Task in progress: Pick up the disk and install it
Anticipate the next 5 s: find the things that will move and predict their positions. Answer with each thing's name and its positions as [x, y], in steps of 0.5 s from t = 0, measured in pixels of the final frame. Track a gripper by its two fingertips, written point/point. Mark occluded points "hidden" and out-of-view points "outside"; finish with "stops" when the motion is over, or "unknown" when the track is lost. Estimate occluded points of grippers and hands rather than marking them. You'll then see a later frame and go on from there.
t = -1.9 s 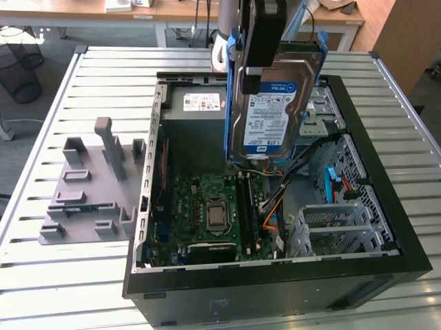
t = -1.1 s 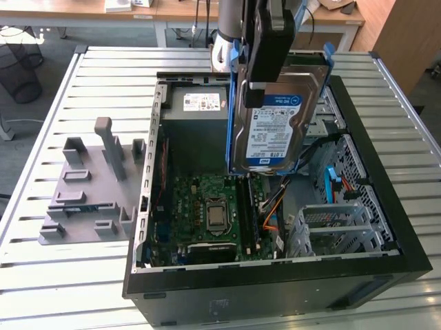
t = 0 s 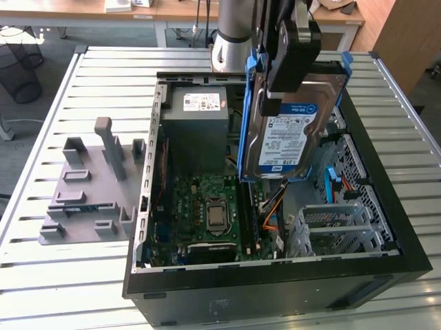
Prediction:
hard disk in blue caddy: [289, 122] [292, 134] [297, 142] [304, 146] [308, 152] [310, 154] [310, 154] [312, 155] [320, 157] [327, 162] [331, 168]
black two-finger gripper: [269, 114]/[267, 98] [272, 127]/[270, 111] [277, 137]/[275, 120] [285, 142]/[283, 125] [290, 148]/[287, 132] [291, 151]/[289, 134] [291, 151]/[289, 134] [294, 152]/[291, 135] [302, 155]/[299, 137] [311, 160]/[307, 143] [316, 168]/[312, 150]

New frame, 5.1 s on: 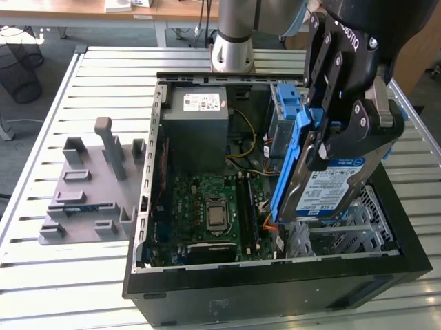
hard disk in blue caddy: [332, 170] [338, 172] [345, 173] [350, 174] [355, 175] [360, 175] [364, 176] [367, 177] stops
black two-finger gripper: [317, 169]/[313, 152] [324, 172]/[320, 154] [331, 173]/[327, 155] [338, 173]/[334, 156] [343, 175]/[339, 157] [349, 175]/[344, 158] [354, 176]/[349, 158] [357, 177]/[352, 159] stops

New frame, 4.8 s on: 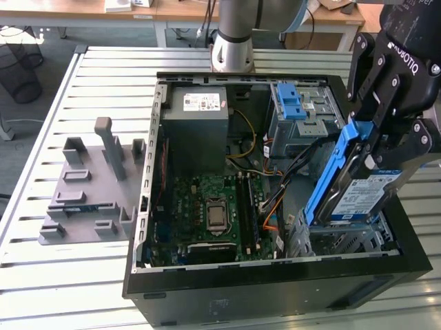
hard disk in blue caddy: [369, 177] [369, 177] [368, 177] [367, 177] [367, 177] [366, 178] [365, 181] [364, 183] [362, 184] stops
black two-finger gripper: [360, 178]/[356, 160] [360, 178]/[355, 160] [359, 178]/[354, 160] [358, 178]/[353, 161] [357, 178]/[352, 161] [357, 179]/[352, 162] [355, 181]/[350, 165] [353, 183]/[348, 167] [352, 185]/[347, 169] stops

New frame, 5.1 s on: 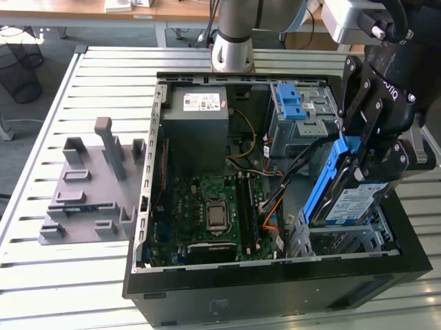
hard disk in blue caddy: [361, 186] [360, 188] [358, 191] [356, 193] [354, 195] [353, 197] [353, 198] [352, 199] [351, 201] [350, 202] [343, 211]
black two-finger gripper: [350, 187]/[345, 171] [349, 189]/[344, 173] [347, 192]/[342, 176] [345, 195]/[340, 179] [343, 198]/[339, 182] [342, 199]/[338, 184] [341, 201]/[337, 185] [340, 202]/[336, 186] [339, 204]/[335, 188] [337, 206]/[333, 190] [336, 207]/[331, 188]

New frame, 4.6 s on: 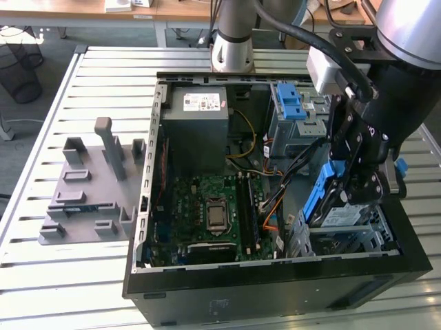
hard disk in blue caddy: [349, 203] [341, 213] [333, 224] [327, 232] stops
black two-finger gripper: [337, 206]/[333, 190] [336, 208]/[330, 187] [335, 209]/[327, 184] [334, 210]/[325, 183] [333, 207]/[327, 188] [331, 204]/[328, 193] [330, 201]/[329, 197] [330, 201]/[329, 197] [330, 201]/[329, 197] [331, 201]/[330, 196] [336, 201]/[335, 196]

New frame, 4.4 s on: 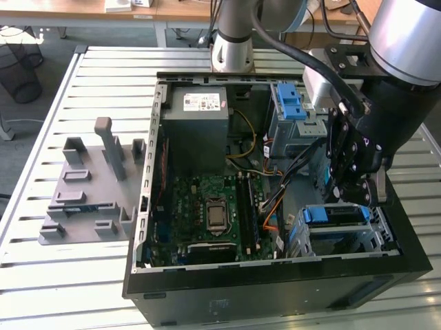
black two-finger gripper: [330, 201]/[329, 197] [335, 201]/[334, 196] [340, 200]/[339, 195] [345, 200]/[344, 195] [350, 199]/[349, 194] [352, 198]/[350, 193] [351, 199]/[349, 187] [352, 201]/[348, 181] [355, 203]/[347, 180] [354, 205]/[346, 182] [351, 205]/[346, 187]

